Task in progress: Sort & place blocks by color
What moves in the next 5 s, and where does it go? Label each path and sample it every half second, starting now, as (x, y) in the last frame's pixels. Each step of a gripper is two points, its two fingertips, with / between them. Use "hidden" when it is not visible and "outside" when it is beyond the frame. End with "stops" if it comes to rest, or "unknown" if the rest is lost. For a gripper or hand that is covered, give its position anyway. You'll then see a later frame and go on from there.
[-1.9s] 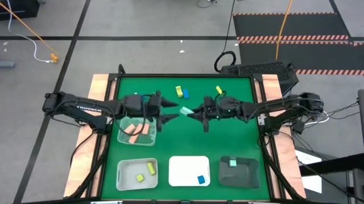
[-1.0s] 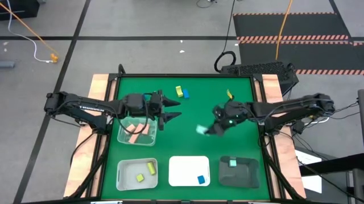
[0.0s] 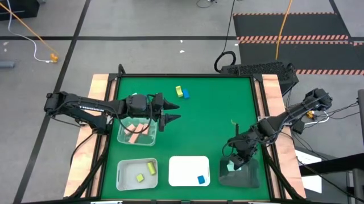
robot's left gripper: (180, 107)/(181, 116) (179, 108)/(180, 117) (178, 108)/(180, 116) (167, 93)/(173, 98) (146, 90)/(152, 95) (137, 93)/(143, 98) (132, 92)/(139, 96) (131, 91)/(138, 95) (132, 94)/(138, 99) (133, 96)/(139, 101) (134, 98)/(138, 101)
robot's right gripper: (236, 170)/(239, 168) (237, 172)/(238, 167) (233, 173)/(235, 169) (208, 145)/(207, 139) (202, 123)/(203, 117) (203, 104)/(205, 98) (205, 94)/(208, 89) stops

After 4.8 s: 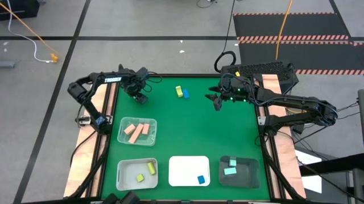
mint cube: (135, 96) hidden hidden (175, 91) (178, 101) (182, 111) (182, 112) hidden hidden hidden (223, 178)
robot's left gripper: (133, 96)/(139, 101) (134, 99)/(138, 101) (147, 92)/(151, 93) (176, 91)/(177, 92) (180, 105)/(181, 107) (184, 114)/(185, 116) (185, 114)/(185, 116) (183, 109)/(185, 115) (175, 106)/(179, 112) (156, 98)/(164, 103) (148, 95)/(157, 99)
robot's right gripper: (205, 94)/(208, 88) (205, 93)/(208, 88) (204, 94)/(207, 89) (192, 94)/(194, 85) (180, 107)/(182, 97) (179, 114)/(181, 103) (180, 113)/(180, 108) (197, 123)/(197, 118) (232, 163)/(233, 161) (237, 176)/(240, 171) (237, 177)/(240, 172)

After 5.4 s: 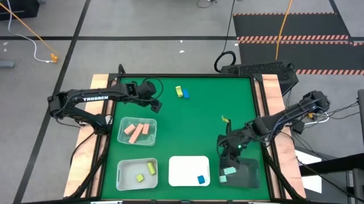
blue cube: hidden hidden hidden hidden hidden hidden hidden hidden hidden (185, 104) (186, 127)
robot's left gripper: (151, 100)/(159, 105) (151, 100)/(159, 105) (147, 95)/(156, 97) (140, 89)/(150, 90) (141, 96)/(150, 97) (144, 93)/(152, 94) (146, 95)/(149, 96) (153, 98)/(156, 98) (179, 92)/(181, 93) (188, 100)/(189, 101) (188, 131)/(188, 133)
robot's right gripper: (221, 167)/(221, 160) (214, 147)/(213, 139) (208, 114)/(208, 105) (202, 99)/(204, 92) (204, 104)/(206, 97) (204, 104)/(206, 97) (204, 104)/(206, 97) (203, 103)/(206, 97) (203, 92)/(206, 89) (202, 103)/(202, 97) (201, 115)/(200, 108)

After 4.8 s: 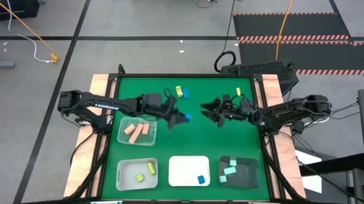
blue cube: (187, 117) (185, 140) (182, 164) (183, 168) (185, 168) (185, 167) stops
robot's left gripper: (189, 118)/(190, 120) (183, 149)/(182, 151) (182, 165)/(182, 168) (184, 170)/(184, 173) (187, 169)/(187, 176) (187, 170)/(183, 180) (184, 165)/(179, 174) (187, 135)/(185, 145) (182, 104)/(185, 112) (176, 89)/(181, 94) (164, 74)/(169, 80)
robot's right gripper: (201, 110)/(201, 105) (200, 119)/(199, 113) (202, 133)/(200, 126) (203, 138)/(201, 132) (203, 138)/(201, 132) (203, 138)/(201, 131) (203, 138)/(201, 132) (201, 120)/(201, 114) (196, 107)/(200, 102) (185, 98)/(191, 94) (179, 96)/(185, 93)

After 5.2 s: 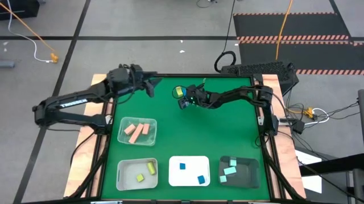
blue rectangular block: (185, 93) (185, 93) (185, 93) (185, 93) hidden hidden hidden hidden (184, 93) (179, 101) (189, 141)
robot's left gripper: (158, 72)/(163, 78) (151, 75)/(156, 80) (149, 80)/(155, 85) (149, 81)/(154, 86) (149, 81)/(154, 86) (149, 82)/(155, 86) (150, 83)/(155, 87) (151, 83)/(156, 87) (151, 85)/(156, 89) (154, 92)/(158, 97) (156, 105)/(159, 109)
robot's right gripper: (180, 96)/(186, 93) (186, 95)/(192, 91) (182, 95)/(187, 92) (184, 86)/(191, 85) (182, 86)/(189, 85) (183, 91)/(190, 88) (185, 96)/(190, 93) (187, 96)/(190, 94) (180, 92)/(183, 90) (177, 104)/(177, 100) (189, 147)/(188, 143)

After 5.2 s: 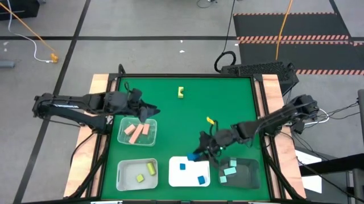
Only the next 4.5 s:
blue rectangular block: (193, 156) (199, 160) (198, 162) (195, 171) stops
robot's left gripper: (157, 107)/(160, 111) (165, 120)/(169, 123) (171, 120)/(174, 124) (172, 119)/(175, 122) (172, 118)/(174, 124) (173, 104)/(177, 111) (172, 95)/(178, 98) (175, 95)/(182, 96) (178, 91)/(185, 92) (175, 93)/(182, 94)
robot's right gripper: (194, 160)/(193, 156) (199, 164)/(198, 160) (198, 166)/(197, 159) (199, 171)/(196, 162) (191, 142)/(190, 135) (191, 116)/(194, 111) (197, 101)/(202, 97) (204, 94)/(210, 91) (206, 96)/(211, 93) (206, 97)/(211, 93)

